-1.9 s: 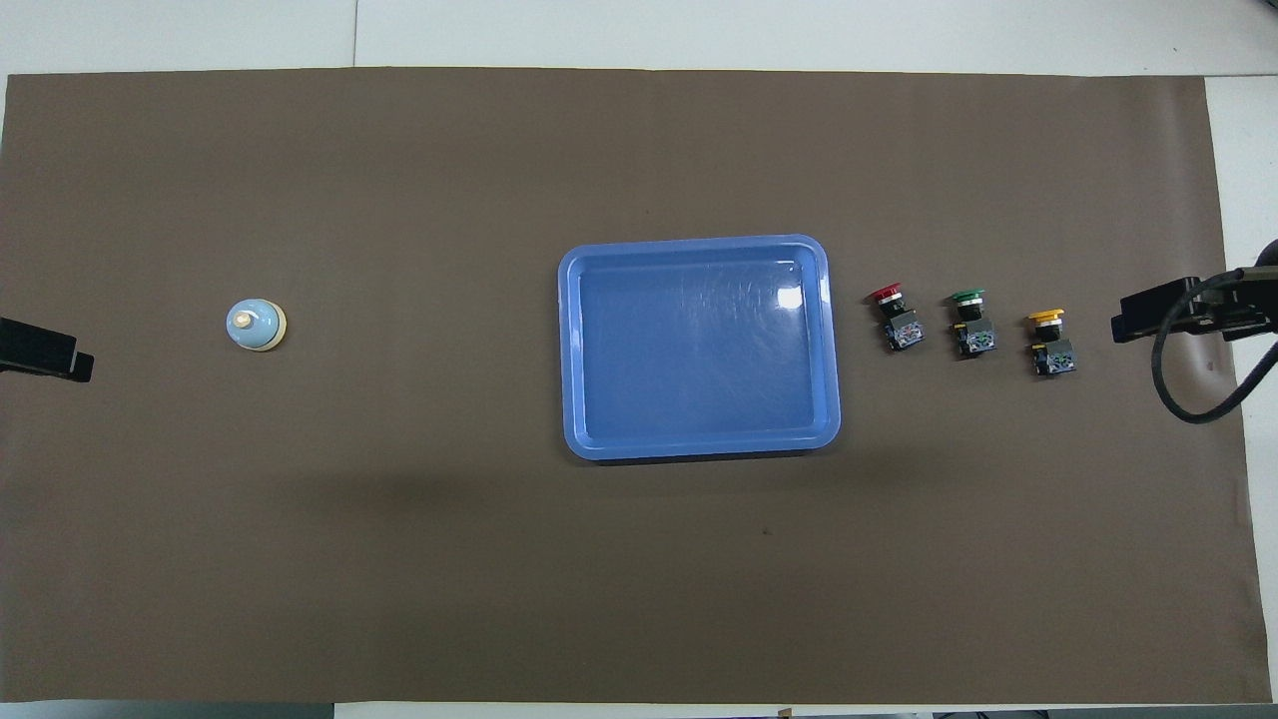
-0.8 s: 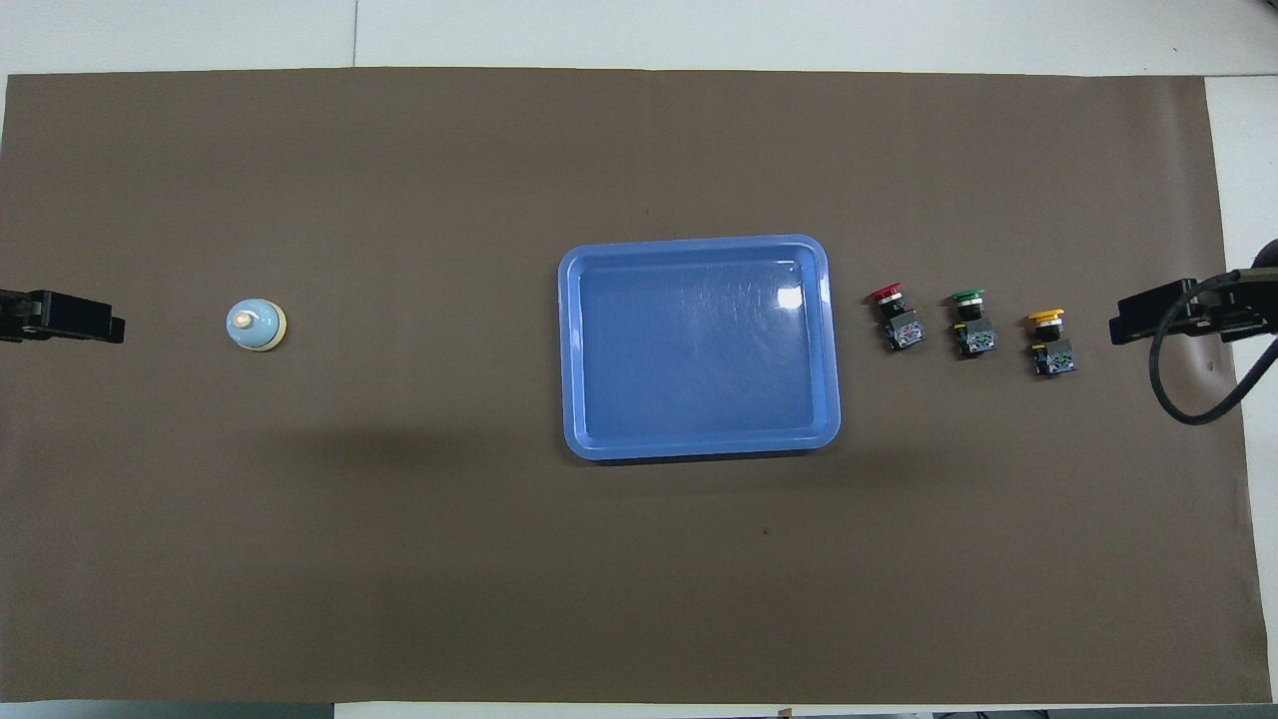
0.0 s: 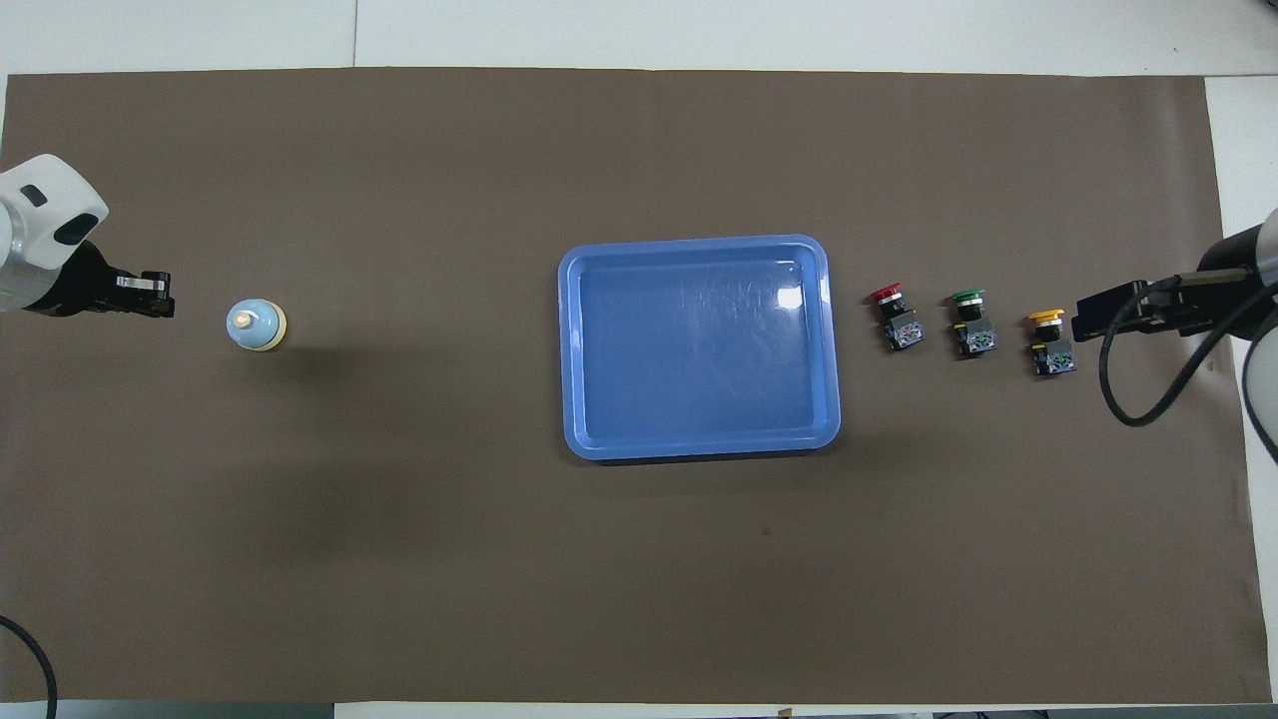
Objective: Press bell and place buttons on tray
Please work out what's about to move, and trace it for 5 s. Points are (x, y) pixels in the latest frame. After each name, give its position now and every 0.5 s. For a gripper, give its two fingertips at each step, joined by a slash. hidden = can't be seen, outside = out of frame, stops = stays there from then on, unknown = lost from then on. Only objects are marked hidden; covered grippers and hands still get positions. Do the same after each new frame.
yellow push button: (1050, 342) (1050, 342) (1050, 342) (1050, 341) (1018, 333) (835, 311) (785, 319) (769, 328) hidden (769, 330) (769, 330)
robot's left gripper: (169, 300)/(169, 300) (191, 292)/(191, 292) (215, 294)/(215, 294) (229, 299)/(229, 299) (221, 297)/(220, 297) (144, 286)/(143, 286) (37, 317)/(9, 320) (52, 325)/outside (59, 330)/outside stops
robot's right gripper: (1141, 314)/(1052, 324) (1115, 343)/(1041, 355) (1105, 354)/(1036, 365) (1073, 352)/(1043, 357) (1049, 324)/(1018, 332) (818, 329)/(786, 332) (784, 339)/(754, 337) (794, 347)/(746, 342) (943, 300)/(872, 311) (1008, 323)/(941, 332) (987, 328)/(957, 335)

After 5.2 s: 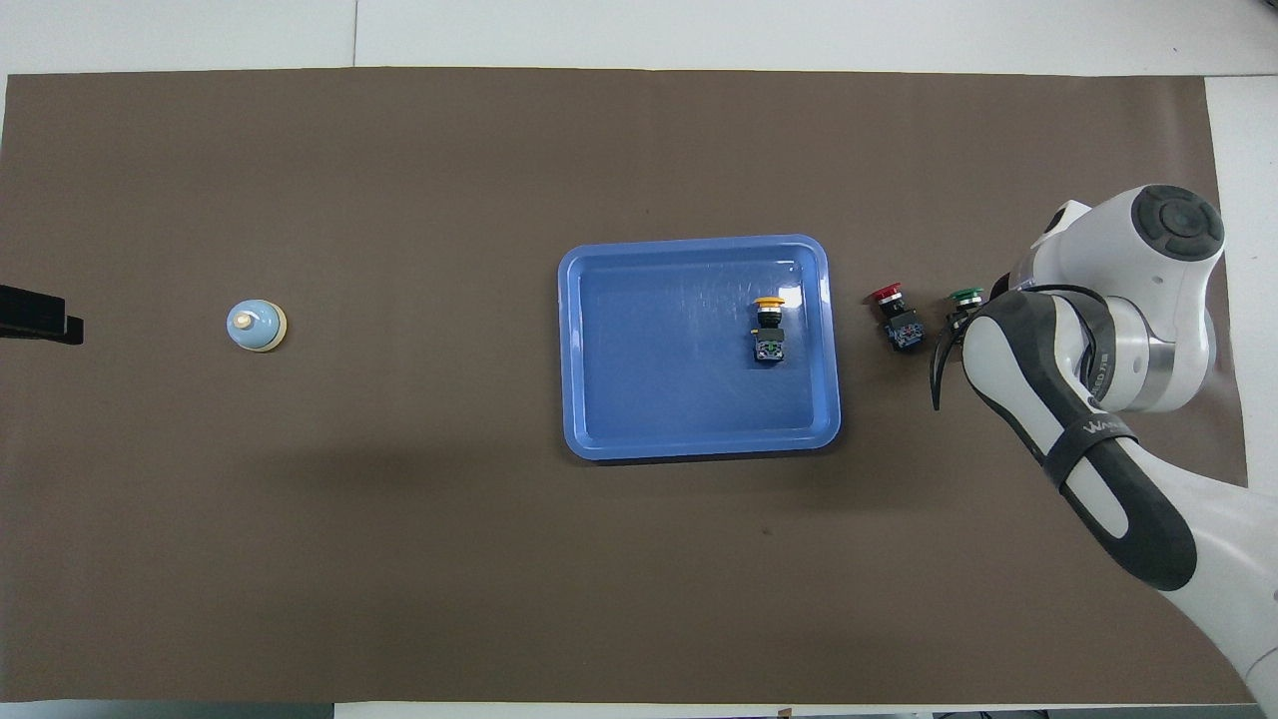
green push button: (971, 324) hidden hidden hidden hidden (687, 336) (687, 336) (687, 336) (687, 336) (687, 336) hidden
red push button: (899, 318) hidden (899, 318) (899, 318) (899, 318) hidden (899, 318) (897, 318) (893, 313) (832, 289) hidden
robot's right gripper: (987, 328)/(959, 335) (859, 310)/(826, 315) (699, 334)/(668, 333) (703, 347)/(674, 343) (750, 337)/(680, 331) (948, 282)/(874, 299) (964, 313)/(896, 331) (954, 327)/(888, 346) (930, 342)/(896, 351) (878, 313)/(849, 320) (654, 347)/(624, 345)

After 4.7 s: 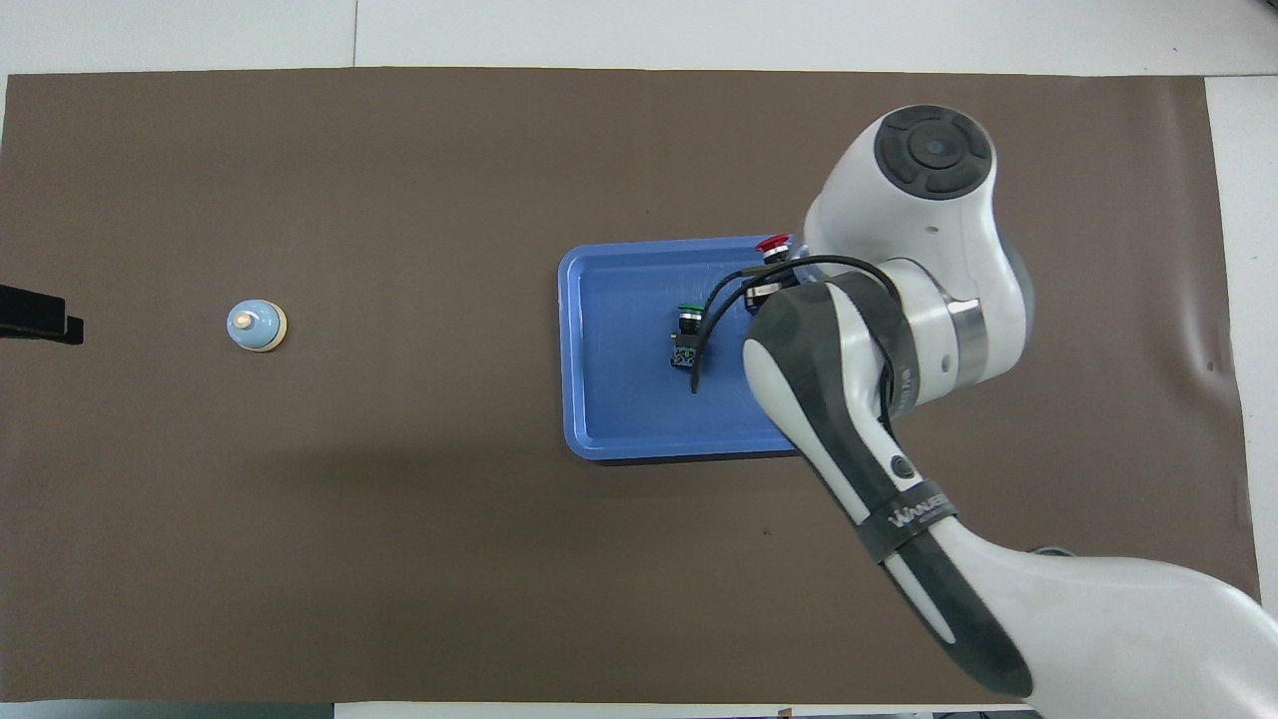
red push button: (783, 272) hidden hidden hidden (631, 332) stops
robot's right gripper: (764, 321)/(732, 322) (621, 346)/(592, 342) (634, 359)/(606, 354) (657, 366)/(613, 358) (764, 312)/(689, 297) (1048, 328)/(955, 317) (1102, 376)/(1001, 370) (1154, 365)/(1055, 361) (1167, 365)/(1068, 359) (1172, 363)/(1072, 358) (1179, 362)/(1078, 357)

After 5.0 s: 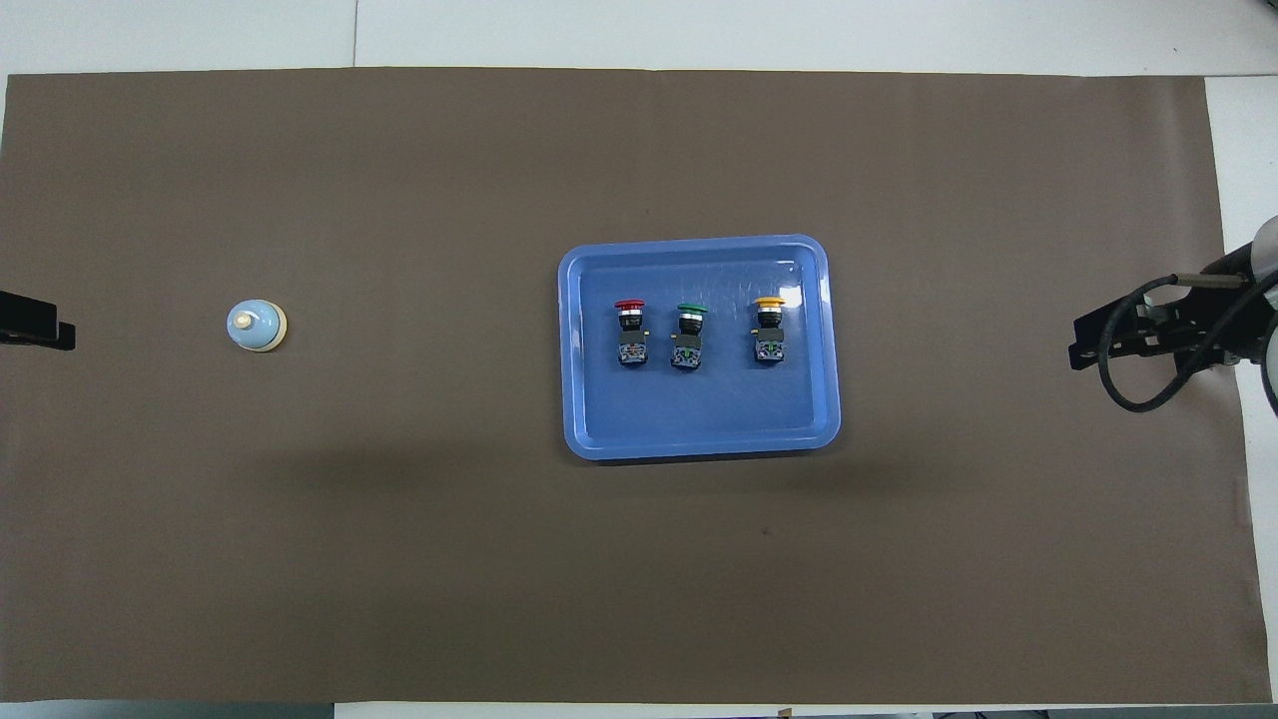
robot's left gripper: (56, 335)/outside (105, 327)/(103, 328) (196, 299)/(195, 299) (212, 301)/(211, 301) (222, 306)/(221, 306) (231, 313)/(230, 313) (231, 309)/(230, 309) (229, 312)/(228, 312) (124, 305)/(123, 305) (54, 350)/outside (92, 357)/outside
robot's right gripper: (1180, 362)/(1079, 357) (1215, 372)/(1109, 365) stops

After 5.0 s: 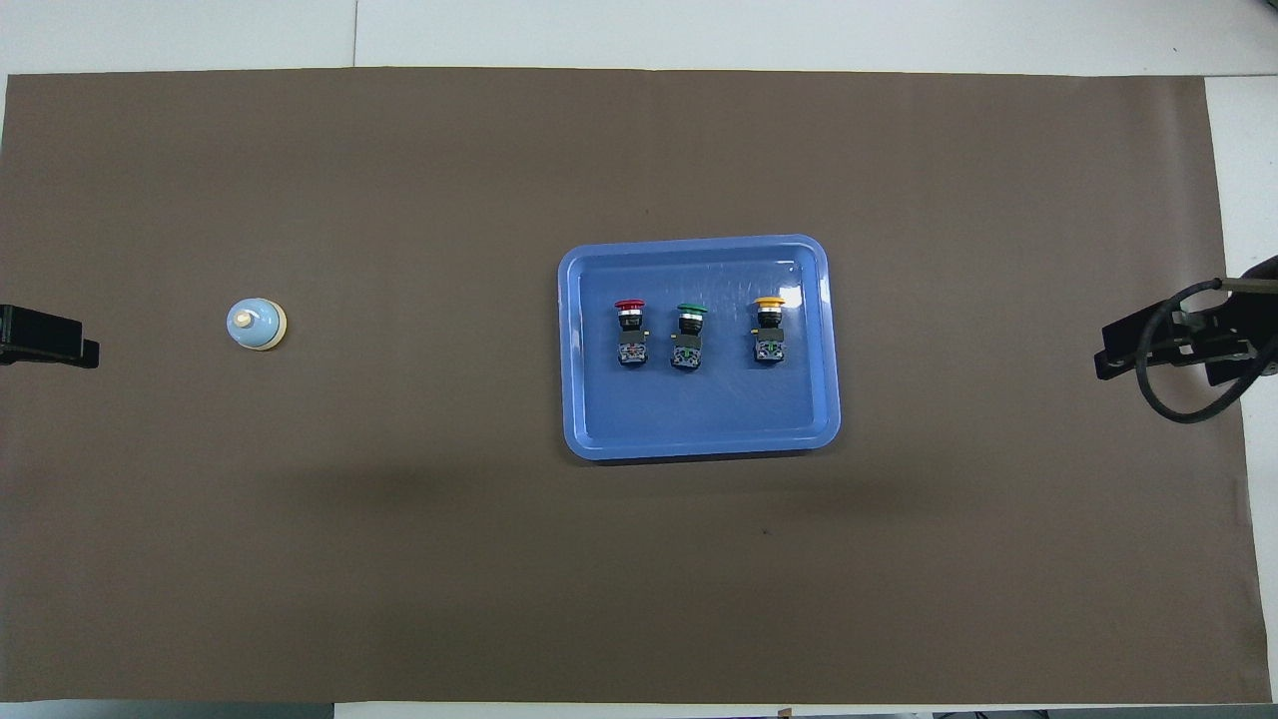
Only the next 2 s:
robot's left gripper: (92, 358)/outside (106, 367)/(1, 367) (115, 382)/(11, 378) (106, 372)/(1, 369) (108, 372)/(3, 368)

